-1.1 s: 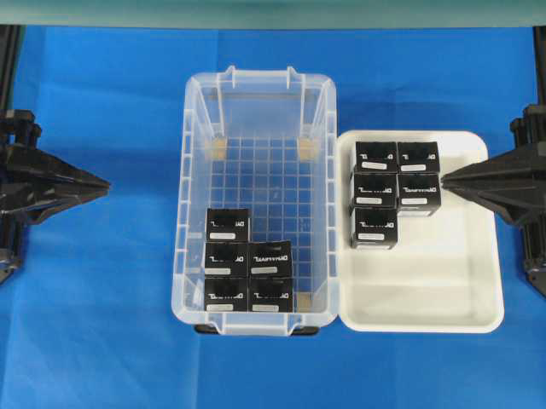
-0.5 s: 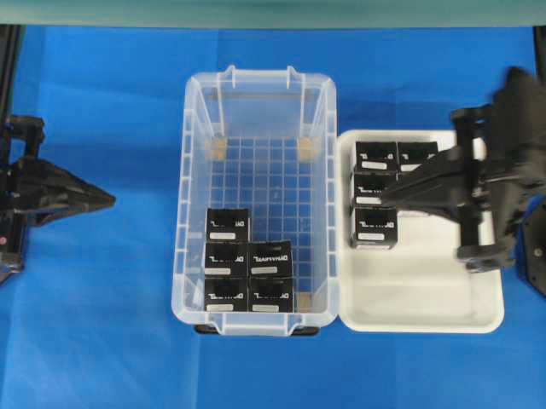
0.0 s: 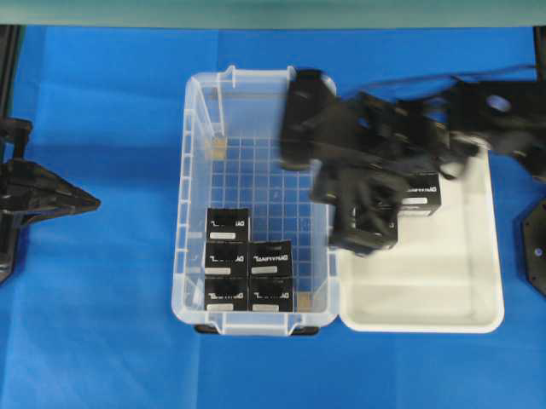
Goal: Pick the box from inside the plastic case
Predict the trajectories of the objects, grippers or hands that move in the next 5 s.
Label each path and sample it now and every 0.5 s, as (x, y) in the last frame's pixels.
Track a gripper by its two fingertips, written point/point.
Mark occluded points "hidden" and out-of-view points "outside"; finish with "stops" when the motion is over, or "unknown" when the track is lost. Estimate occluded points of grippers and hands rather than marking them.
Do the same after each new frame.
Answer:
black box with white label: (228, 226) (228, 226) (228, 226) (228, 226) (228, 224) (229, 220) (228, 209) (233, 184) (282, 164) (387, 174) (435, 208)
robot's left gripper: (108, 204)/(108, 204) (97, 198)/(97, 198) (94, 194)/(94, 194) (97, 196)/(97, 196) (98, 196)/(98, 196) stops
robot's right gripper: (313, 202)/(313, 201) (260, 194)/(260, 182) (234, 235)/(233, 176) (227, 245)/(225, 190) (225, 248)/(222, 195) (227, 246)/(225, 194) (228, 230)/(226, 197) (224, 207)/(223, 172) (274, 186)/(271, 144) (402, 200)/(397, 155) (441, 237)/(438, 199)

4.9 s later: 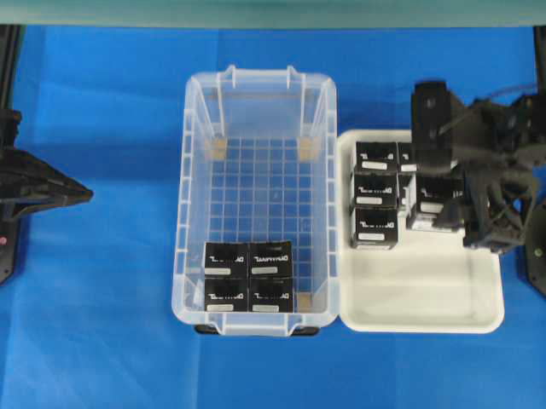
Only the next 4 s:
black box with white label: (436, 203) (433, 225) (420, 231) (418, 233) (419, 233) (421, 235) stops
robot's left gripper: (101, 193)/(101, 193) (102, 192)/(102, 192) (106, 190)/(106, 190) (107, 190)/(107, 190) (107, 190)/(107, 190) (107, 190)/(107, 190) (107, 191)/(107, 191) (103, 186)/(103, 186) (88, 179)/(88, 179)
robot's right gripper: (436, 228)/(433, 189) (433, 248)/(431, 212) (417, 253)/(416, 219) (416, 253)/(414, 219) (418, 252)/(415, 214) (416, 251)/(413, 198) (442, 213)/(441, 146) (488, 220)/(480, 142) (516, 214)/(508, 136)

